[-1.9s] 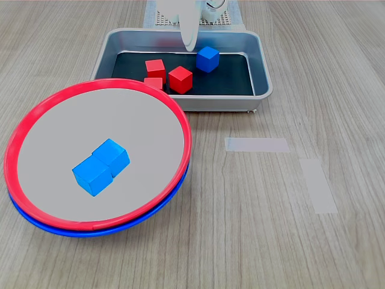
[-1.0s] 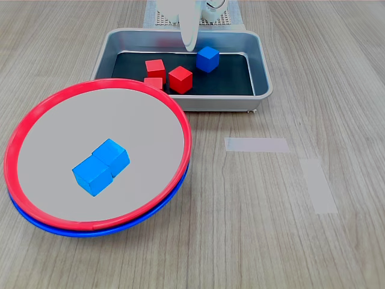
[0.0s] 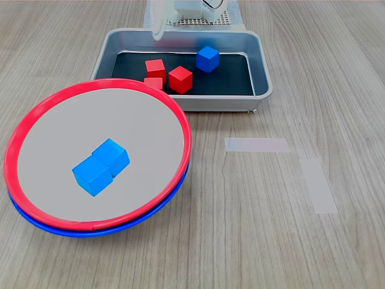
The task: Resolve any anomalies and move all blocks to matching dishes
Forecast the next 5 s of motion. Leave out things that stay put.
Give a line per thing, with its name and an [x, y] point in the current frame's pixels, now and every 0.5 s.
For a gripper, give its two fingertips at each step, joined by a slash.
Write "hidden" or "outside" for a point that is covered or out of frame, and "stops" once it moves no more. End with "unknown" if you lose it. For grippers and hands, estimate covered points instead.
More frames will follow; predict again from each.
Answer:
red-rimmed dish: [98, 155] [98, 155] [97, 156] [95, 159] [97, 163] [95, 157] [94, 155] [91, 152] [102, 120] [121, 123] [242, 113]
blue-rimmed dish: [98, 165] [98, 165] [98, 167] [96, 170] [97, 174] [97, 168] stops
blue cube: [111, 158] [111, 158] [110, 158] [108, 159] [108, 163] [107, 159] [107, 158] [104, 156] [126, 127] [147, 133] [252, 127]
blue cube: [93, 176] [93, 176] [92, 177] [90, 179] [91, 187] [89, 182] [87, 181] [89, 183] [128, 153] [147, 162] [261, 153]
white gripper: [156, 39]/[158, 37] [123, 73]/[123, 71] [106, 93]/[102, 93] [99, 95]/[94, 95] [89, 82]/[87, 76] [97, 94]/[99, 94] [105, 107]/[110, 112] [93, 101]/[95, 106] [78, 69]/[75, 72] [102, 70]/[100, 73] [188, 65]/[190, 70]

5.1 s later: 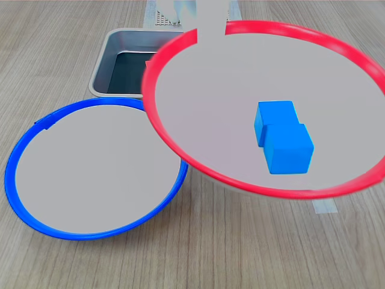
red-rimmed dish: [271, 110] [300, 158] [290, 160] [287, 160] [283, 160] stops
red cube: hidden [180, 80] [180, 80] [180, 80] [180, 80] [180, 80] [180, 80] [180, 80] [179, 79] [189, 71] [258, 131]
blue cube: [277, 124] [299, 164] [286, 166] [285, 166] stops
blue cube: [289, 149] [313, 187] [299, 187] [297, 186] stops
white gripper: [208, 64]/[211, 69] [229, 110]/[243, 118] [222, 117]/[238, 123] [218, 118]/[240, 125] [212, 118]/[249, 121] [196, 100]/[228, 100] [173, 68]/[199, 75] [170, 71]/[194, 80] [166, 75]/[188, 83] [179, 70]/[196, 81] [243, 121]/[264, 139]

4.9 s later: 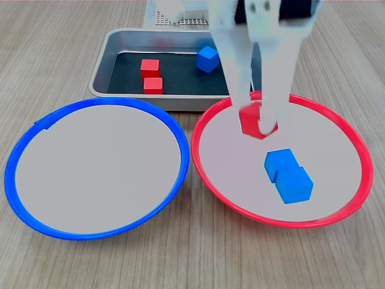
red cube: [258, 120] [256, 173] [257, 172] [257, 172] [254, 174] [242, 181] [244, 179] stops
blue cube: [282, 166] [284, 166] [285, 166] [286, 168] [287, 174] [272, 172] [194, 142] [115, 112] [112, 140] [109, 168] [107, 185]
blue cube: [294, 185] [294, 185] [294, 185] [296, 187] [300, 195] [297, 192] [295, 191] stops
white gripper: [244, 113]/[265, 132] [237, 154]/[259, 167] [245, 142]/[288, 149] [261, 149]/[308, 153] [266, 166]/[305, 170] [254, 167]/[288, 169] [183, 135]/[205, 148] [111, 102]/[122, 127] [122, 88]/[136, 109] [132, 74]/[150, 91] [141, 70]/[160, 84]

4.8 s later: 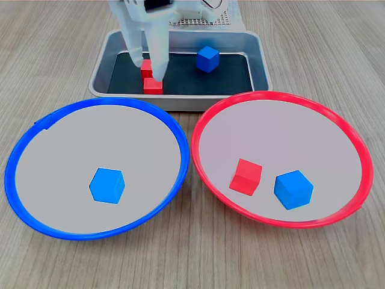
red cube: [153, 89] [154, 90] [156, 89] [170, 89] [224, 131] [259, 156] [265, 159] [262, 159] [260, 154] stops
blue cube: [294, 190] [294, 190] [294, 190] [293, 190] [293, 189] [293, 189] [293, 189] [293, 189] [283, 181] [199, 131] [127, 135]
white gripper: [139, 66]/[158, 80] [144, 76]/[162, 89] [148, 82]/[166, 94] [160, 78]/[178, 94] [201, 116]/[228, 127] [244, 138]/[280, 152] [291, 138]/[337, 164] [274, 178]/[312, 194] [267, 172]/[298, 189] [188, 122]/[206, 140] [102, 114]/[109, 130]

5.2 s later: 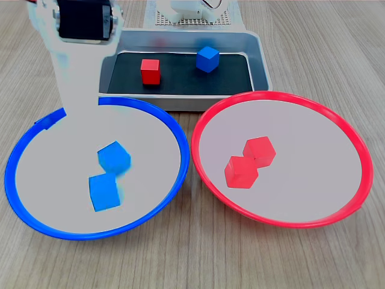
red cube: [150, 72] [150, 72] [151, 71] [152, 70] [153, 64] [249, 99] [297, 181] [278, 172] stops
blue cube: [114, 159] [128, 167] stops
blue cube: [208, 60] [208, 60] [208, 60] [208, 60] [208, 60] [208, 60] [208, 60] [208, 60] [207, 59] [204, 59] [202, 52]
white gripper: [79, 131]/[82, 144] [104, 53]/[109, 61] [126, 57]/[128, 69] [145, 67]/[147, 79] [151, 64]/[152, 76] [243, 89]/[259, 111] [279, 130]/[319, 153] [221, 87]/[242, 103] [190, 28]/[211, 51] [192, 46]/[210, 62] [191, 50]/[210, 62]

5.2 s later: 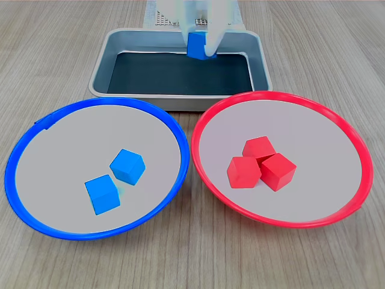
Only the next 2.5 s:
blue cube: [202, 46] [97, 135] [90, 164] [94, 168] stops
white gripper: [188, 43]/[209, 55] [88, 125]/[98, 148] [73, 135]/[94, 145] [139, 14]/[142, 17] [186, 46]/[188, 49] [187, 48]/[190, 50]

